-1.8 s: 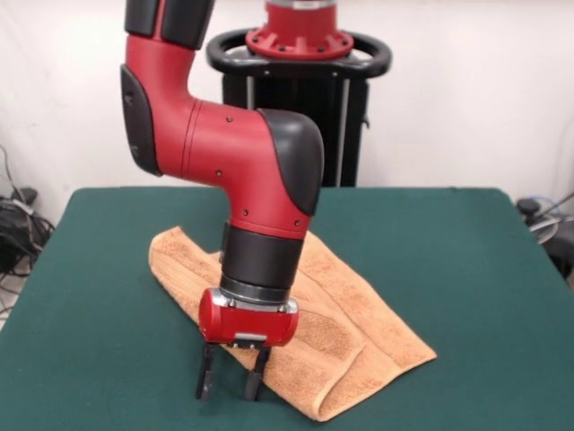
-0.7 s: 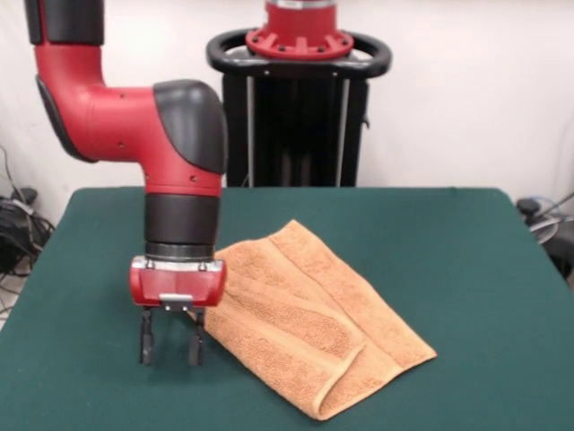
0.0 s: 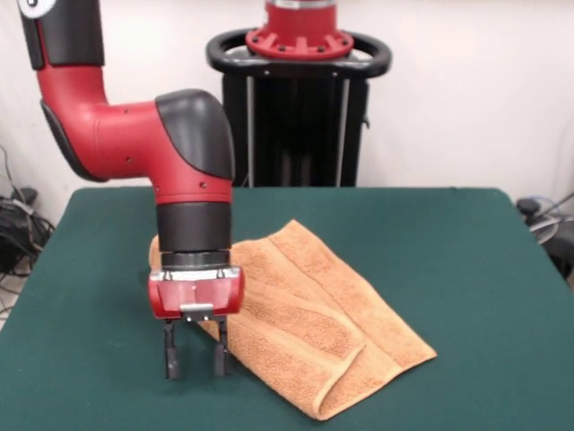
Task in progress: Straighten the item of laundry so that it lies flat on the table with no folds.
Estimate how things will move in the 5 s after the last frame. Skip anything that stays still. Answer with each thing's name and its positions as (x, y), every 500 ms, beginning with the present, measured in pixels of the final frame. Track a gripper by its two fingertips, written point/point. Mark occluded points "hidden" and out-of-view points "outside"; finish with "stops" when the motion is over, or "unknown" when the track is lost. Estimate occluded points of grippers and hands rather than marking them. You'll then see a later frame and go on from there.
orange towel: (293, 314) (293, 314) (293, 314) (293, 314) (294, 315) (297, 318) (299, 324) (300, 330) (298, 333) (297, 322) (298, 309)
gripper: (213, 371)/(178, 373) (245, 361)/(211, 365) (273, 300)/(241, 306) (274, 284)/(241, 289) (299, 297)/(268, 303) (348, 370)/(317, 378) (348, 375)/(320, 382) (333, 389)/(333, 389) (329, 395)/(329, 395) (313, 334)/(313, 334) (295, 260)/(295, 260)

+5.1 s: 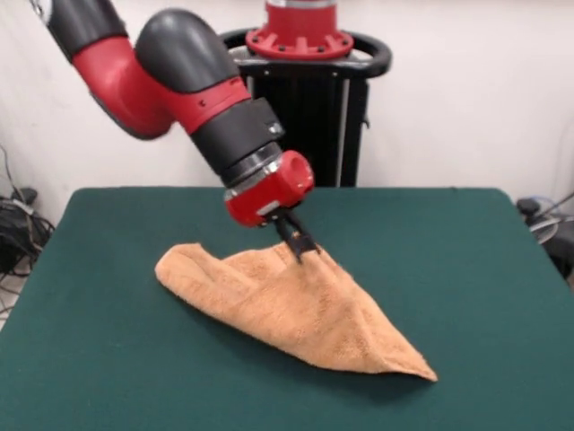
orange towel: (298, 307) (335, 277) (343, 245) (337, 246) (332, 247) (321, 245) (306, 260) (307, 275) (295, 283) (294, 298) (293, 307)
gripper: (312, 255)/(312, 255) (405, 200)/(405, 200) (379, 130)/(379, 130) (339, 143)/(339, 143) (339, 145)/(339, 145) (291, 143)/(291, 143) (244, 223)/(244, 223) (237, 284)/(237, 284) (226, 301)/(226, 301) (212, 316)/(212, 316) (207, 330)/(207, 330)

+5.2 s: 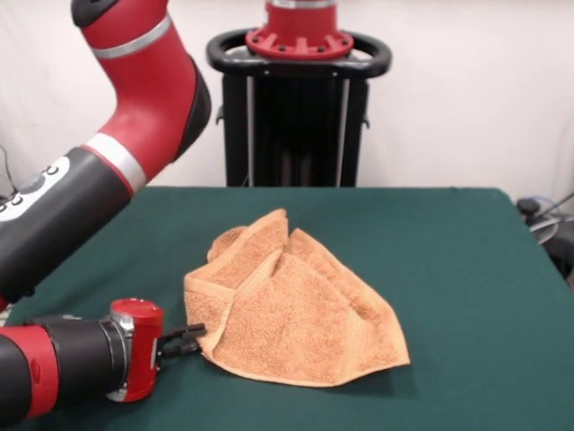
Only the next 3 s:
orange towel: (292, 308) (290, 309) (285, 312) (277, 318) (267, 327) (252, 334) (242, 338)
gripper: (207, 331)/(207, 331) (205, 335)/(205, 335) (197, 340)/(197, 340) (187, 352)/(187, 352) (169, 369)/(169, 369) (157, 359)/(157, 359) (147, 346)/(147, 346)

